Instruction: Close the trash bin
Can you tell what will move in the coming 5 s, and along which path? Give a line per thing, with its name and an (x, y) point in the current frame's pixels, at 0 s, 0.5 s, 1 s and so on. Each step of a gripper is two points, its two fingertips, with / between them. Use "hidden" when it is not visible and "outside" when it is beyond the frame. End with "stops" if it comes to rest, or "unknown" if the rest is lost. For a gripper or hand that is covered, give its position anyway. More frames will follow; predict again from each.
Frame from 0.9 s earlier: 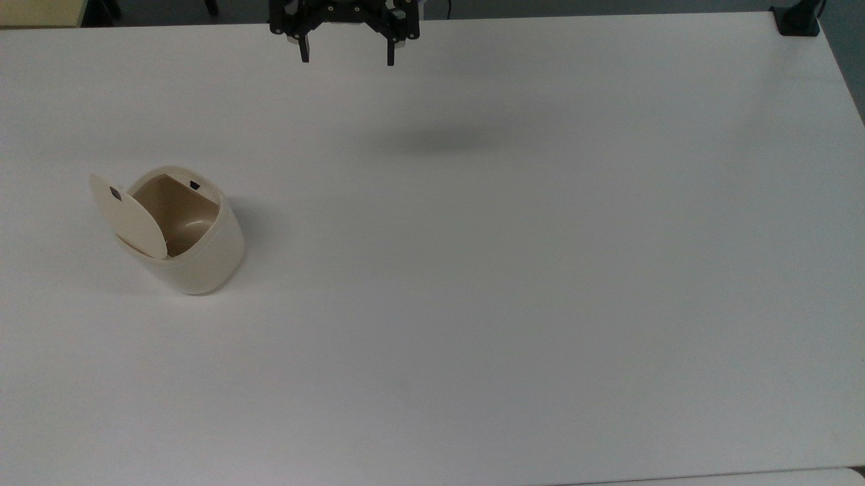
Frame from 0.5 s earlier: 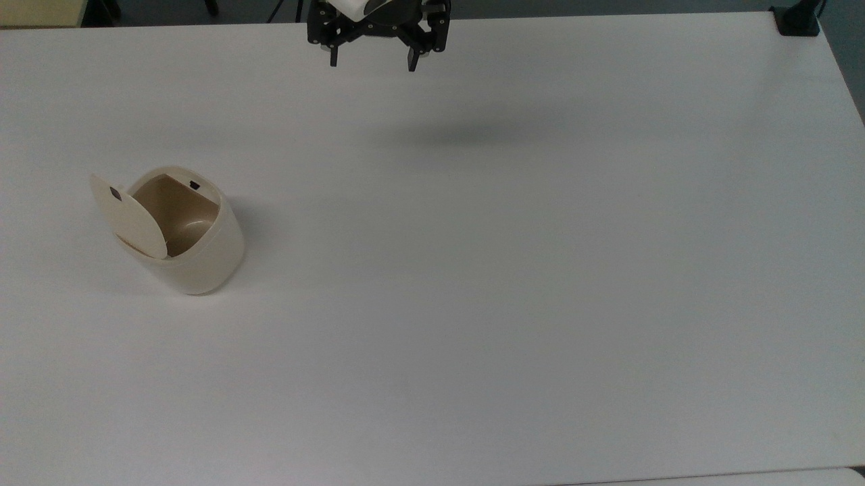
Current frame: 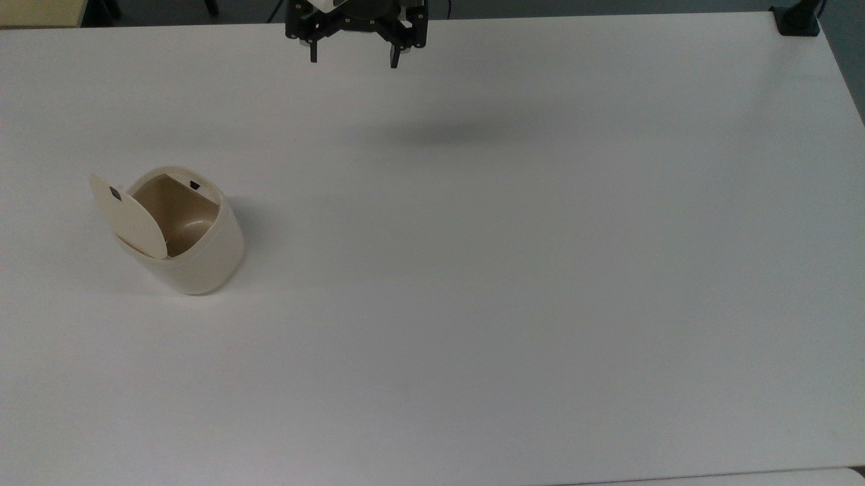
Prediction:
beige trash bin lid: (130, 217) (130, 217) (130, 217) (130, 217) (130, 217) (130, 217) (130, 217) (136, 215) (148, 212) (164, 212) (166, 213)
gripper: (317, 55)/(390, 61) (295, 45)/(371, 44) (301, 50)/(347, 50) (306, 57)/(317, 58) (212, 63)/(215, 63) (87, 93)/(89, 93) (50, 166)/(53, 167) (86, 196)/(88, 197) (154, 187)/(156, 188) (183, 189)/(185, 190) (187, 190)/(189, 191)

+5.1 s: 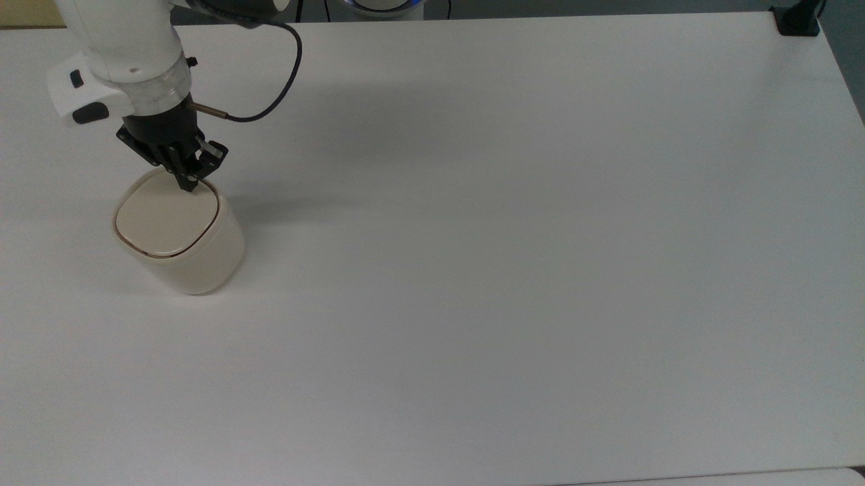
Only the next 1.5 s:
gripper: (188, 186)/(191, 187) (281, 112)/(285, 112) (357, 51)/(367, 52) (326, 47)/(391, 50)

